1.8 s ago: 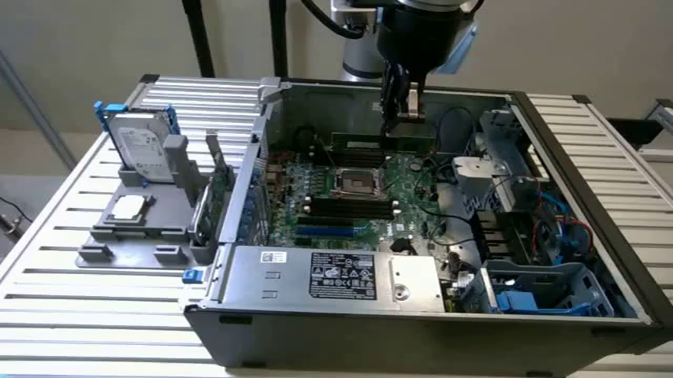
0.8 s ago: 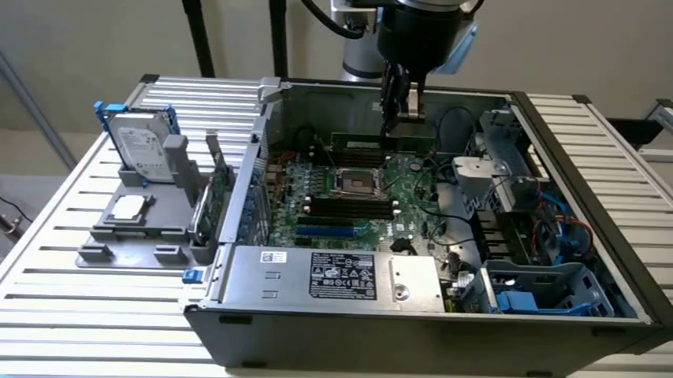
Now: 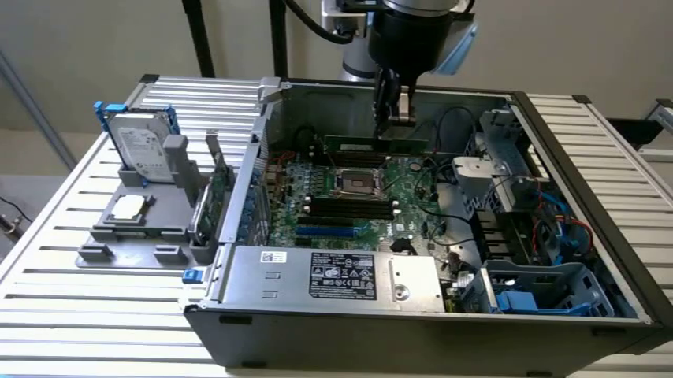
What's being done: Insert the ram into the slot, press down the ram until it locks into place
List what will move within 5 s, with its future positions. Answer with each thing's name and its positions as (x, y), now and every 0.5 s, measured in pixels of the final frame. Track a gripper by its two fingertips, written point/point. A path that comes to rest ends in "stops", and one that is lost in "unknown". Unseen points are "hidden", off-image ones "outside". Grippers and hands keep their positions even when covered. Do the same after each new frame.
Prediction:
green RAM stick: (375, 145) (370, 148) (365, 152) (360, 155) (360, 158) (359, 162) (359, 166) (358, 170) (357, 175) (355, 179) (355, 183)
gripper: (379, 146)/(380, 148) (367, 149)/(368, 150) (365, 152)/(365, 154) (364, 156)/(364, 158) (363, 159)/(363, 161) (362, 163)/(362, 165) (361, 168)/(361, 170) (360, 173)/(360, 174) (359, 177)/(359, 179) (358, 182)/(358, 183) (357, 186)/(357, 188)

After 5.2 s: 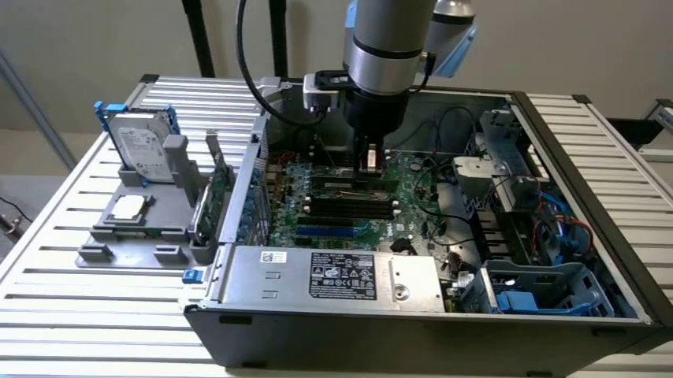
green RAM stick: (354, 185) (354, 190) (353, 195) (353, 197) (353, 198) (353, 200) stops
gripper: (357, 188)/(357, 189) (356, 192)/(357, 194) (356, 196)/(356, 198) (356, 198)/(356, 200) (356, 200)/(356, 202) (355, 202)/(356, 204) stops

